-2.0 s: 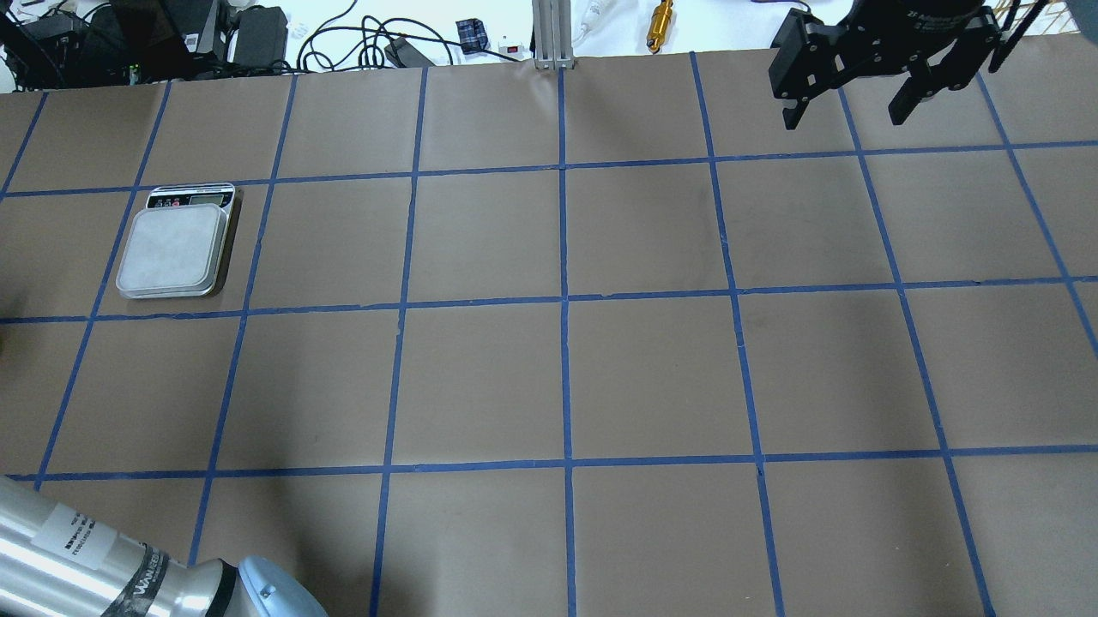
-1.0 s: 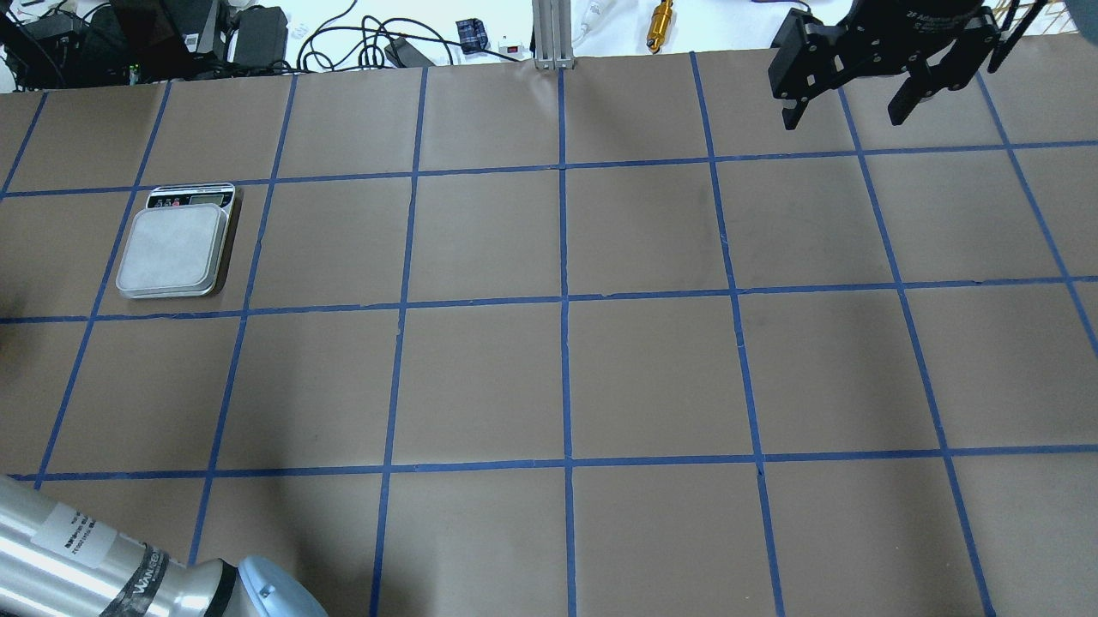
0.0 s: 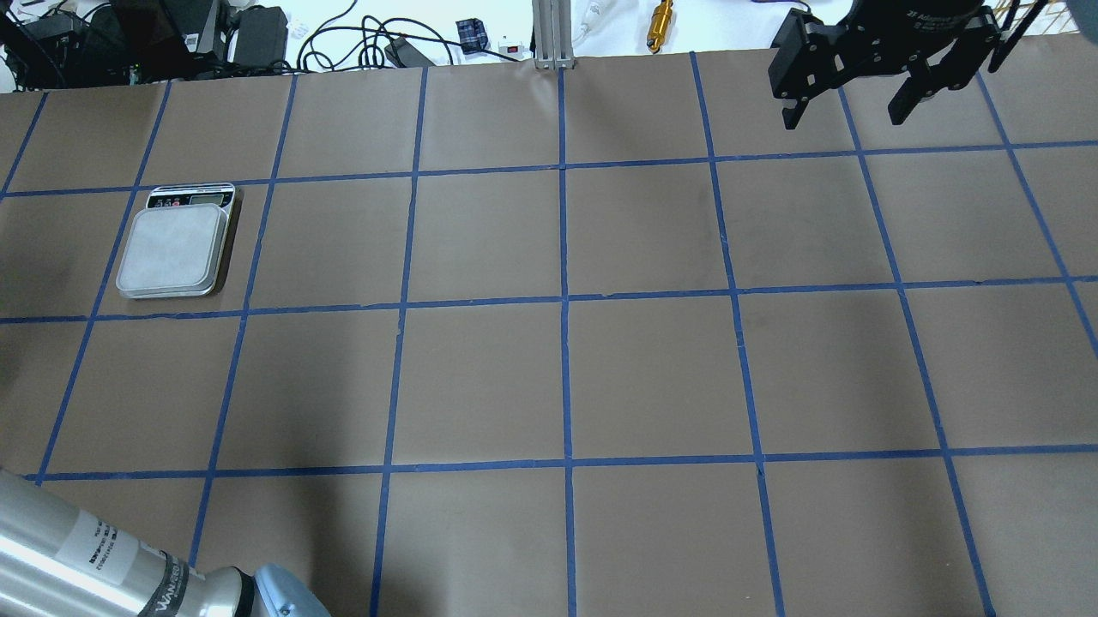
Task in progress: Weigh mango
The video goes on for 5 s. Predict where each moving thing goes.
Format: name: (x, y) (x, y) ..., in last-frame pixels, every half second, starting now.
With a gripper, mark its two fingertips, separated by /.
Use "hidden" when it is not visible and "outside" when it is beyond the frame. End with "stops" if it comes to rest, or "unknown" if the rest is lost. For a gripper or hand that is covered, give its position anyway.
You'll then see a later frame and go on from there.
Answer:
red-yellow mango: hidden hidden (90, 203) (130, 211) (157, 217) stops
robot's left gripper: outside (27, 225)/(13, 259) (119, 200)/(111, 232) (162, 215)/(155, 246) (171, 224)/(165, 254) (174, 226)/(166, 260) (145, 202)/(134, 251) (78, 182)/(64, 239) (7, 184)/outside outside/(22, 244) (135, 175)/(193, 210)

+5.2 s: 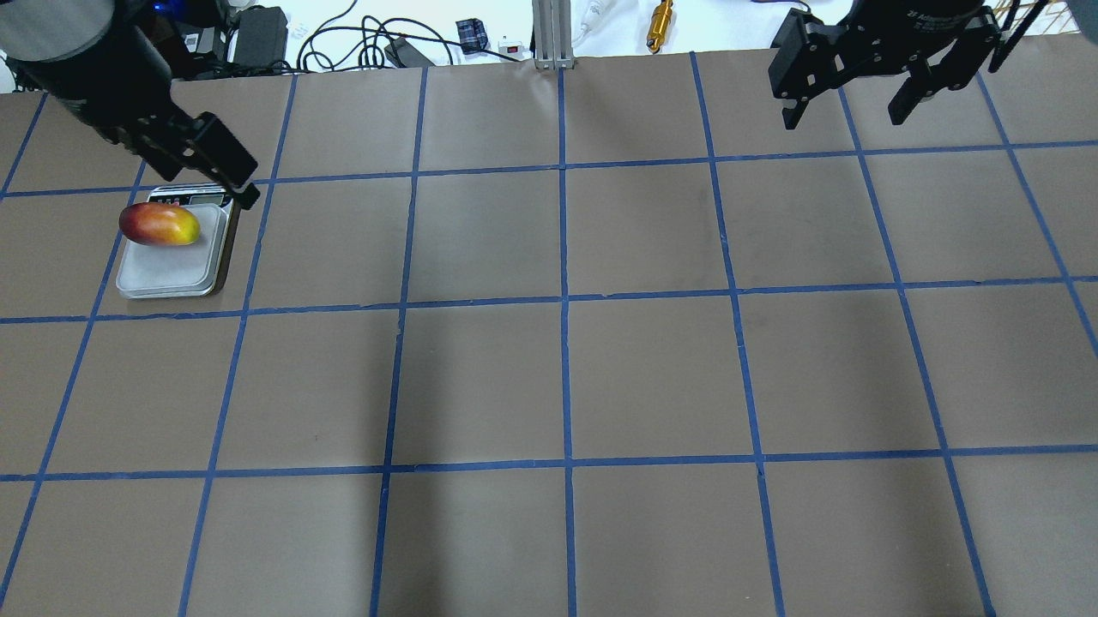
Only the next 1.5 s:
robot's left gripper: (182, 178)/(252, 203) (248, 193)/(337, 196) (251, 174)/(341, 174) (251, 173)/(340, 172)

